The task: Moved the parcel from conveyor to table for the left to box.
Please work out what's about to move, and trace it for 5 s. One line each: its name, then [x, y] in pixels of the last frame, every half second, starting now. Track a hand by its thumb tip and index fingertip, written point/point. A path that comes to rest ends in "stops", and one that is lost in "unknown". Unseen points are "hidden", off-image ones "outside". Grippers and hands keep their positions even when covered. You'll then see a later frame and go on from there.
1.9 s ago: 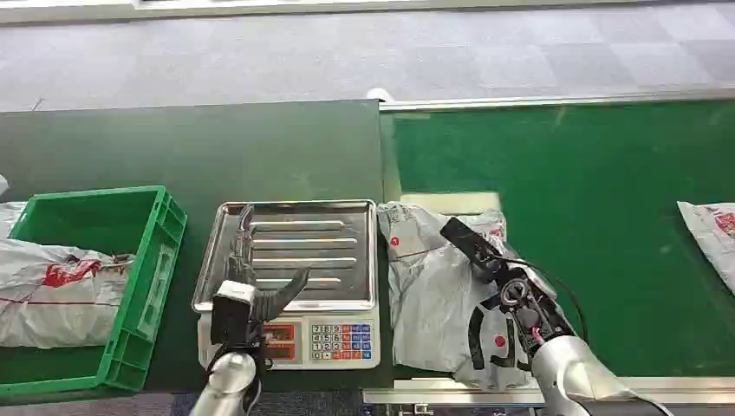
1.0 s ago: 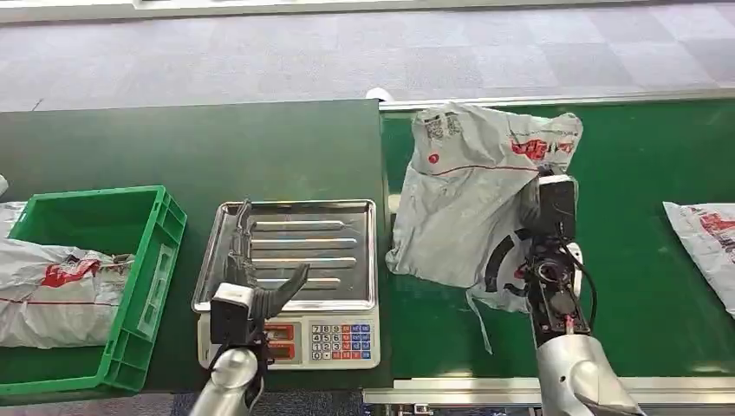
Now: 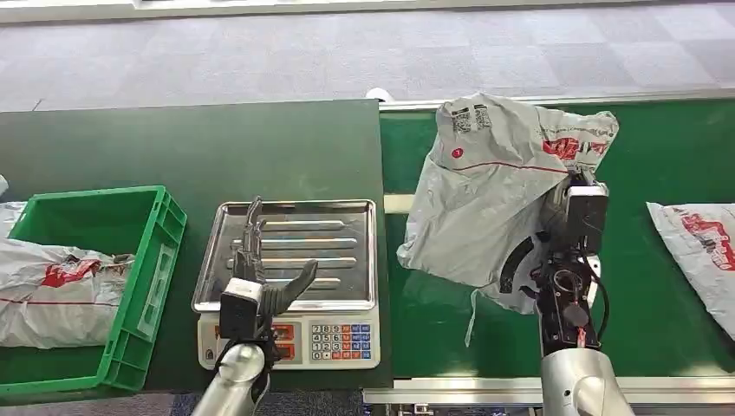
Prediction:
large white parcel with black and red print: [501, 198] [491, 189] [475, 181] [433, 182] [387, 203] [341, 223] [336, 228] [346, 270] [335, 277] stops
small white parcel with red logo: [732, 276] [722, 276] [712, 277] [702, 277] [693, 278] [685, 279] [675, 279] [666, 280] [658, 282] [654, 282] [648, 282]
left robot hand: [315, 262]/[258, 198] [290, 248]/[210, 182] [270, 236]/[171, 167] [271, 230]/[170, 160] [272, 227]/[169, 157] [272, 224]/[168, 154] stops
right robot hand: [558, 188]/[574, 172] [563, 183]/[572, 164] [560, 171]/[560, 151] [508, 146]/[496, 128] [403, 168]/[392, 150] [299, 191]/[288, 171] [294, 193]/[284, 175] [310, 229]/[302, 211] [301, 230]/[287, 203] [309, 226]/[292, 185] [322, 220]/[309, 169]

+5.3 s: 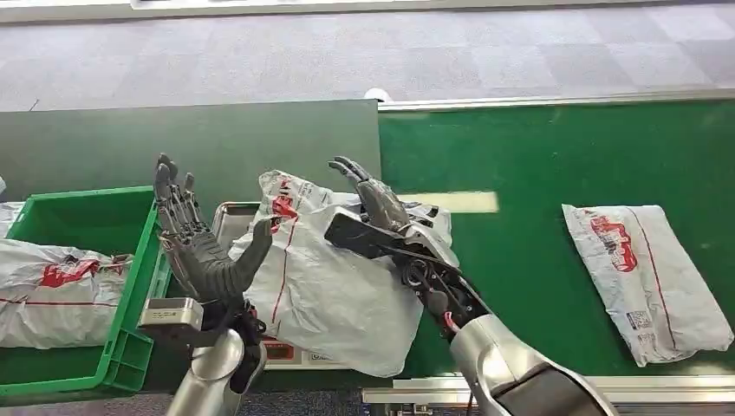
small white parcel with red logo: [644, 283] [636, 283] [628, 283] [620, 283] [611, 284] [602, 284] [593, 284] [584, 284] [575, 284] [566, 284] [557, 285]
left robot hand: [266, 221]/[163, 155] [271, 224]/[172, 157] [273, 226]/[177, 160] [285, 237]/[201, 169] [318, 258]/[263, 190] [331, 259]/[283, 194] [316, 248]/[262, 184] [327, 253]/[275, 186] [345, 263]/[299, 191] [354, 289]/[342, 222] [354, 281]/[354, 227]
right robot hand: [335, 215]/[330, 163] [368, 202]/[391, 139] [401, 186]/[444, 124] [426, 174]/[476, 126] [430, 173]/[482, 131] [421, 174]/[471, 131] [410, 172]/[457, 127] [404, 175]/[448, 128] [399, 179]/[441, 130] [396, 185]/[438, 134] [400, 188]/[443, 137]

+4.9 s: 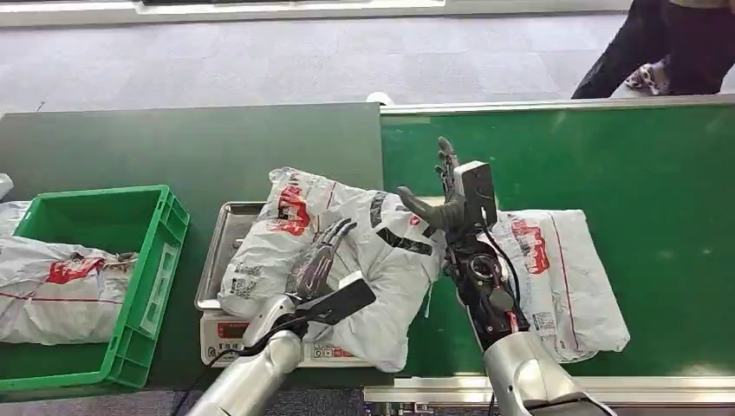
large white parcel with black and red print: [334, 269] [335, 271] [335, 272] [318, 268] [291, 259] [264, 251] [223, 243] [144, 236] [85, 227] [65, 259] [40, 283]
small white parcel with red logo: [558, 285] [550, 285] [542, 285] [533, 285] [525, 285] [516, 285] [507, 285] [499, 286] [489, 286] [479, 286] [470, 286]
left robot hand: [355, 284]/[354, 222] [351, 270]/[357, 249] [351, 268]/[357, 250] [330, 261]/[328, 243] [296, 250]/[280, 232] [263, 239]/[232, 220] [221, 231]/[185, 212] [117, 225]/[77, 211] [42, 226]/[10, 214] [37, 236]/[15, 227] [12, 280]/[0, 266]
right robot hand: [400, 188]/[442, 138] [403, 186]/[446, 136] [404, 187]/[446, 136] [400, 189]/[443, 137] [394, 193]/[438, 136] [387, 196]/[432, 136] [384, 202]/[428, 140] [393, 212]/[434, 157] [406, 227]/[442, 172] [408, 232]/[443, 176] [408, 237]/[443, 179]

